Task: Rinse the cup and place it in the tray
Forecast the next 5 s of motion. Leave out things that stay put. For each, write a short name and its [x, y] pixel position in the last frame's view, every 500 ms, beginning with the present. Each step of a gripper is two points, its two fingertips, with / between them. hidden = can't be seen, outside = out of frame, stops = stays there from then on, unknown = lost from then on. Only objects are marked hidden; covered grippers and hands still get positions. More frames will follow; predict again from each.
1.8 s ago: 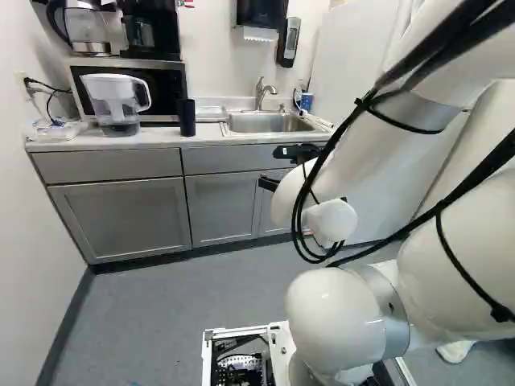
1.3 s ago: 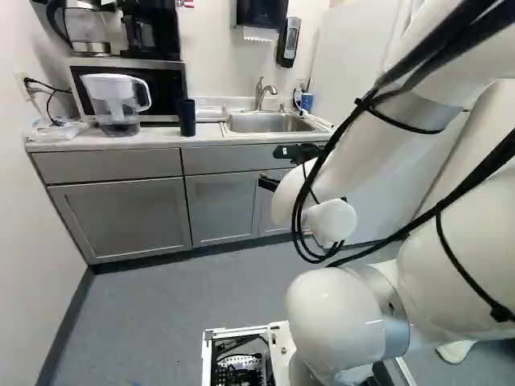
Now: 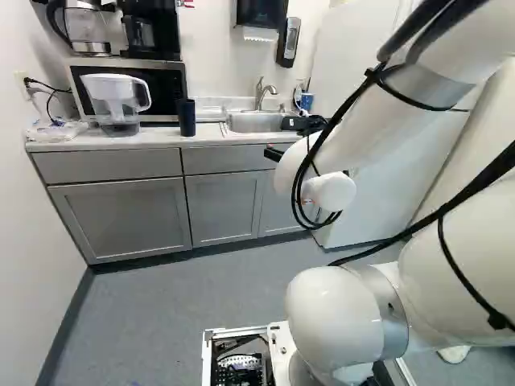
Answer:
black gripper with orange tips: [270, 148]/[314, 148] [270, 139]/[314, 139] [270, 130]/[314, 130] [270, 122]/[314, 122] [270, 114]/[314, 114] [270, 106]/[314, 106] [270, 98]/[314, 98] [270, 89]/[314, 90] [270, 81]/[314, 82] [270, 72]/[314, 74] [270, 65]/[314, 68]

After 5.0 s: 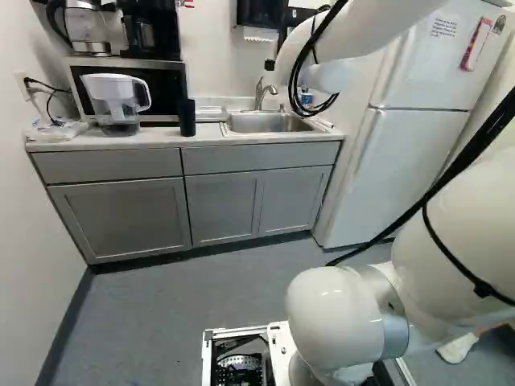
dark blue cup: [187, 117] [187, 117] [186, 117] [181, 118] [173, 120] [165, 122] [160, 124] [159, 127] [160, 130] [162, 133] [163, 135]
metal faucet handle: [259, 84] [259, 84] [259, 84] [257, 84] [254, 84] [250, 84] [252, 85] [260, 86] [268, 88] [279, 90] [289, 91]

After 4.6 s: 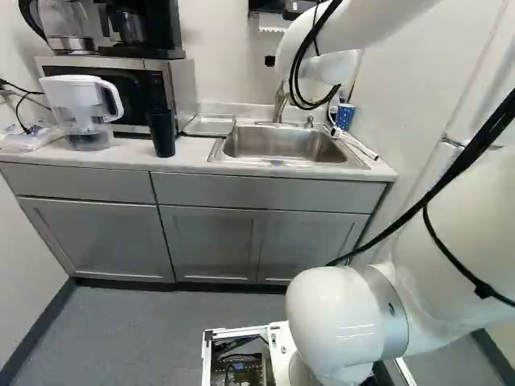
metal faucet handle: [281, 90] [291, 92] [296, 92] stops
black gripper with orange tips: [270, 61]/[314, 64] [270, 61]/[314, 64] [270, 61]/[314, 64] [269, 64]/[313, 66] [268, 67]/[312, 69] [268, 71]/[310, 72] [267, 78]/[307, 79] [266, 85]/[304, 85] [266, 85]/[303, 85] [267, 83]/[304, 84] [270, 83]/[307, 84]

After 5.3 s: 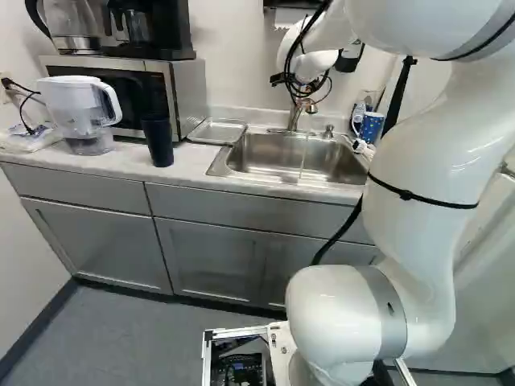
black gripper with orange tips: [274, 84]/[312, 85] [283, 90]/[322, 92] [291, 98]/[331, 101] [295, 120]/[336, 122] [297, 141]/[339, 144] [293, 147]/[334, 148] [279, 146]/[319, 146] [265, 148]/[304, 146] [250, 147]/[289, 143] [236, 148]/[274, 142] [221, 149]/[259, 141]

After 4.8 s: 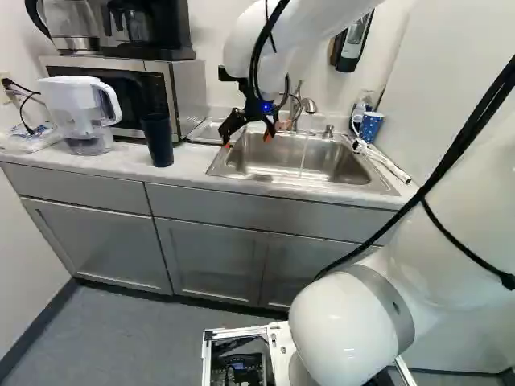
black gripper with orange tips: [228, 149]/[266, 141] [212, 150]/[250, 140] [196, 150]/[234, 140] [179, 153]/[218, 140] [160, 158]/[200, 142] [152, 157]/[193, 142] [144, 149]/[186, 136] [137, 145]/[180, 134] [129, 142]/[174, 132] [124, 139]/[171, 131] [131, 140]/[175, 133]

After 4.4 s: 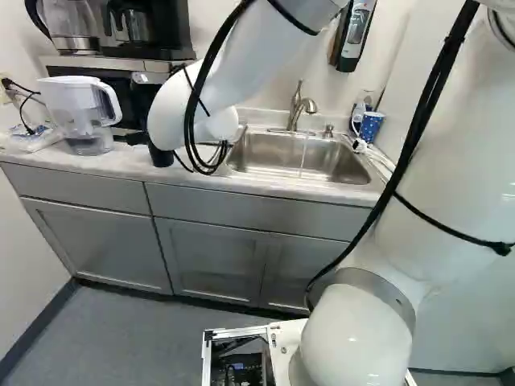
dark blue cup: [159, 141] [159, 141] [159, 141] [159, 141] [159, 140] [164, 138] [171, 131] [187, 121] [203, 112] [219, 109] [234, 109]
black gripper with orange tips: [123, 139]/[170, 131] [129, 140]/[174, 133] [136, 141]/[178, 134] [142, 143]/[181, 136] [146, 147]/[179, 141] [152, 144]/[177, 140] [159, 137]/[185, 133] [175, 127]/[201, 124] [192, 118]/[216, 116] [208, 115]/[233, 113] [223, 115]/[248, 114]

